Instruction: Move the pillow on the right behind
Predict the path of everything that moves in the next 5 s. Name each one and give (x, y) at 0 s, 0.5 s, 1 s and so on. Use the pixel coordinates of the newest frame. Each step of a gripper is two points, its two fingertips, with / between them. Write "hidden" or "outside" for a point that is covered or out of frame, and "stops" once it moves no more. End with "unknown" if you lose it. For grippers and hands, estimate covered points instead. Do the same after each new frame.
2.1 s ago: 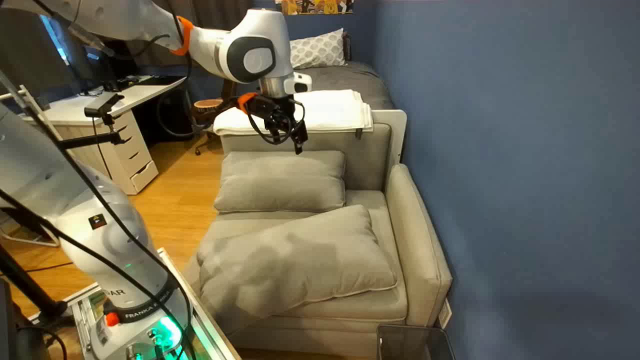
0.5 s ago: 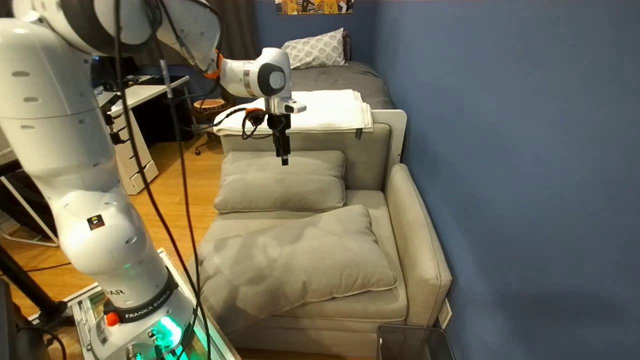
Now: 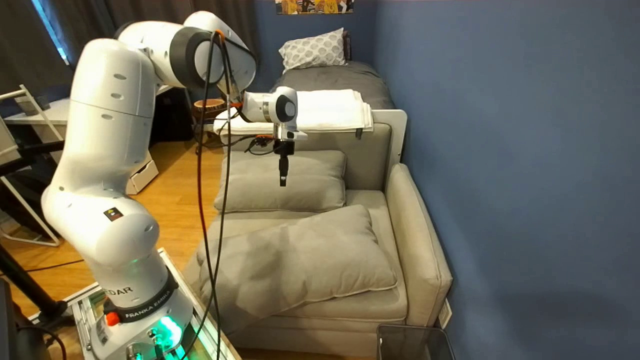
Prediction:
gripper: (284, 186)/(284, 182) (285, 186)/(285, 182) (283, 207)/(282, 203) (285, 226)/(283, 222) (285, 227)/(283, 223) (285, 230)/(284, 227) (285, 232)/(285, 230) (285, 234)/(286, 234) (286, 235)/(286, 235) (288, 230)/(289, 230) (295, 228)/(296, 228)

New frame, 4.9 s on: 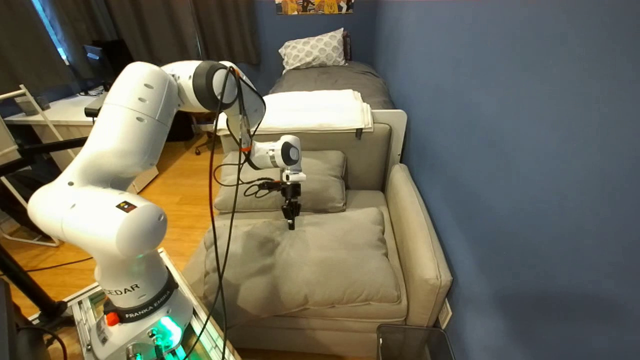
large gray pillow: (301, 263) (313, 257) (324, 251) (334, 244) stops
gripper: (293, 228)/(294, 228) (301, 221)/(302, 220) (307, 197)/(309, 196) (306, 194)/(308, 193) (306, 194)/(308, 193) (304, 187)/(313, 180) (303, 185)/(316, 177) (313, 189)/(326, 184) (320, 196)/(333, 189) (325, 199)/(338, 192) (331, 210)/(343, 203)

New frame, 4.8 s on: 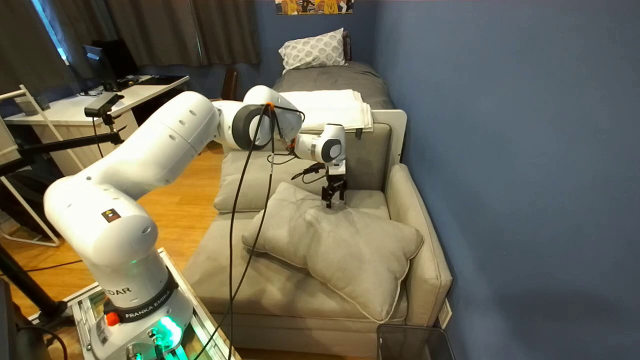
large gray pillow: (335, 245) (335, 246) (335, 246) (335, 246) (336, 245) (337, 242) (340, 239) (345, 234) (353, 230) (368, 229) (384, 227)
gripper: (330, 207)/(342, 200) (331, 213)/(342, 206) (328, 217)/(338, 213) (333, 214)/(337, 212) (336, 212)/(337, 212) (340, 205)/(341, 205) (344, 201)/(345, 200) (349, 195)/(350, 195) (354, 191)/(355, 191) (363, 187)/(365, 186) (378, 175)/(379, 174)

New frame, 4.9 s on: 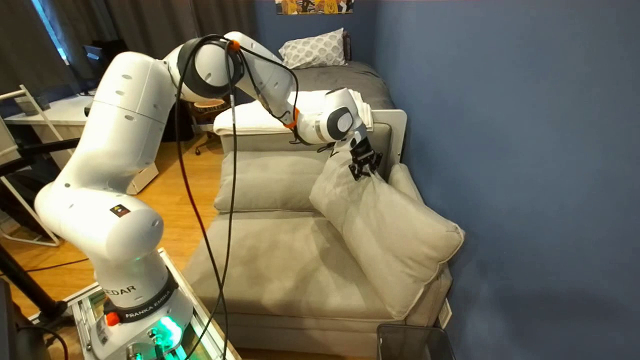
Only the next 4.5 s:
gripper: (373, 179)/(374, 178) (382, 165)/(383, 164) (385, 162)/(387, 161) (386, 165)/(387, 164) (392, 145)/(393, 144) (384, 143)/(389, 138) (359, 142)/(371, 130) (339, 150)/(352, 136) (327, 168)/(337, 155) (313, 203)/(320, 190)

